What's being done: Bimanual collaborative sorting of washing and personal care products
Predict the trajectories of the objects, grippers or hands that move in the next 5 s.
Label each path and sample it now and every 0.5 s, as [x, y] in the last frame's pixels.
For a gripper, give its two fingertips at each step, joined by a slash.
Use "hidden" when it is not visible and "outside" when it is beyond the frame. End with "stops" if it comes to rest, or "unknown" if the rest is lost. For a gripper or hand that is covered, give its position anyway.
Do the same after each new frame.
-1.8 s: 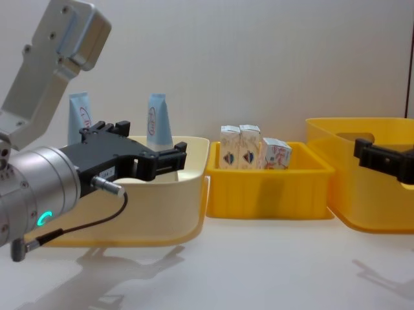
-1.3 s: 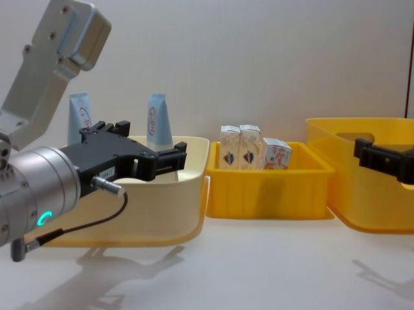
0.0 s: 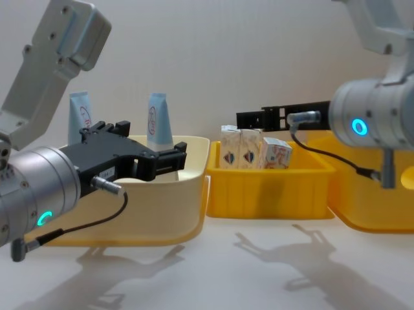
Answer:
white and pink patterned box: [272, 173] [272, 173] [272, 173] [272, 173] [272, 173] [272, 173] [272, 173] [269, 173] [265, 163] [259, 122] [283, 103]
right gripper: [239, 121]/[300, 117] [232, 119]/[292, 117] [231, 122]/[291, 120] [235, 128]/[294, 126] [239, 134]/[297, 132] [239, 144]/[296, 141] [244, 149]/[290, 147] [251, 151]/[283, 149] [250, 140]/[277, 138] [247, 101]/[273, 99] [271, 82]/[298, 81]

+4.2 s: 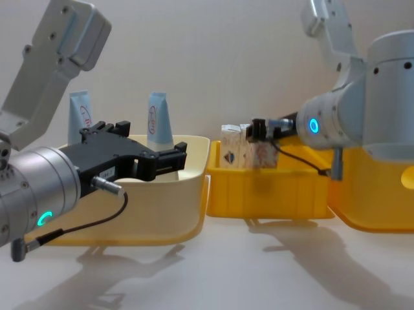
white and pink patterned box: [262, 156] [257, 99] [300, 105] [343, 111] [373, 135] [382, 176] stops
left gripper: [124, 129]/[181, 153] [124, 129]/[181, 153] [124, 129]/[181, 153] [124, 129]/[181, 153] [124, 129]/[181, 153] [124, 129]/[181, 153] [125, 128]/[182, 152] [130, 125]/[186, 148] [135, 122]/[189, 144] [138, 117]/[191, 139] [138, 113]/[190, 136]
right gripper: [248, 133]/[275, 131] [246, 79]/[272, 77] [288, 85]/[315, 83] [330, 91]/[358, 89] [354, 101]/[392, 99] [350, 112]/[408, 109] [350, 97]/[412, 93] [353, 63]/[413, 60] [355, 28]/[413, 26] [356, 14]/[413, 12] [357, 8]/[413, 6]

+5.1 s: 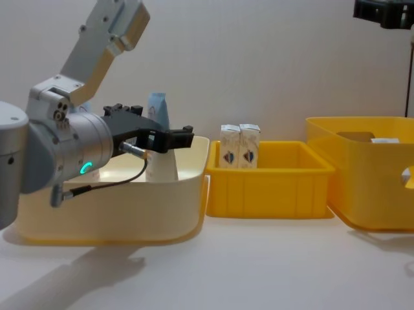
blue and white tube: [160, 154] [160, 154] [160, 154] [158, 154] [159, 152] [157, 152] [157, 152] [151, 127] [145, 63] [142, 0] [151, 0]
left gripper: [137, 114]/[189, 136] [131, 121]/[182, 144] [135, 124]/[184, 146] [145, 127]/[179, 143] [155, 131]/[171, 139] [158, 132]/[169, 138] [158, 132]/[169, 138] [152, 105]/[164, 110] [147, 49]/[160, 52] [144, 0]/[158, 0] [153, 0]/[168, 0]
right gripper: [357, 8]/[413, 6] [357, 7]/[413, 5] [357, 7]/[413, 5] [357, 7]/[413, 5] [357, 7]/[413, 5] [357, 7]/[413, 5] [357, 7]/[413, 5] [357, 7]/[413, 5] [345, 13]/[403, 5] [321, 25]/[379, 7] [279, 52]/[330, 26]

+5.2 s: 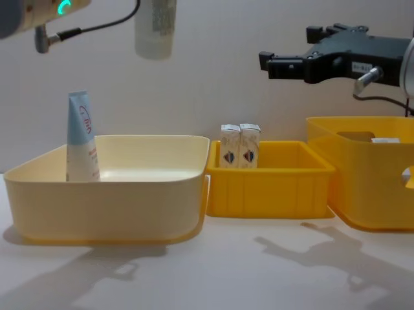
blue and white tube: [157, 0] [179, 23] [188, 30] [195, 35] [199, 39] [201, 42] [203, 46] stops
left gripper: [159, 0]/[174, 0] [179, 0]/[191, 0] [188, 2]/[201, 4] [195, 6]/[209, 8] [199, 9]/[213, 11] [201, 12]/[215, 14] [203, 15]/[217, 17] [204, 16]/[218, 19] [204, 16]/[218, 19] [203, 16]/[217, 19] [200, 15]/[221, 17]
right gripper: [263, 63]/[310, 35] [256, 65]/[303, 37] [239, 74]/[285, 51] [218, 85]/[262, 65] [202, 87]/[245, 68] [191, 86]/[233, 68] [179, 85]/[220, 67] [172, 83]/[210, 67] [172, 79]/[204, 66] [172, 74]/[198, 66] [172, 73]/[196, 66]

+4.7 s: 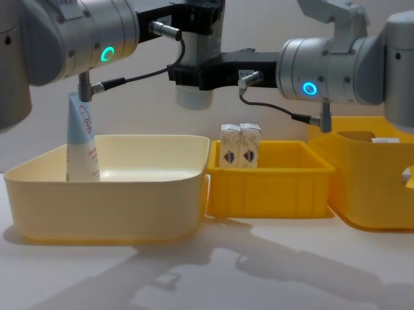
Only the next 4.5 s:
blue and white tube: [201, 47] [200, 47] [203, 46] [235, 32] [293, 15] [339, 26] [361, 68] [372, 112] [352, 143] [349, 143]
left gripper: [203, 16]/[217, 19] [198, 14]/[223, 16] [192, 12]/[230, 13] [183, 10]/[240, 14] stops
right gripper: [172, 74]/[197, 66] [172, 73]/[196, 66] [175, 72]/[199, 64] [207, 59]/[232, 52] [265, 42]/[292, 37] [312, 48]/[341, 43] [335, 76]/[368, 72] [353, 101]/[394, 96] [353, 108]/[408, 104] [355, 110]/[411, 106]

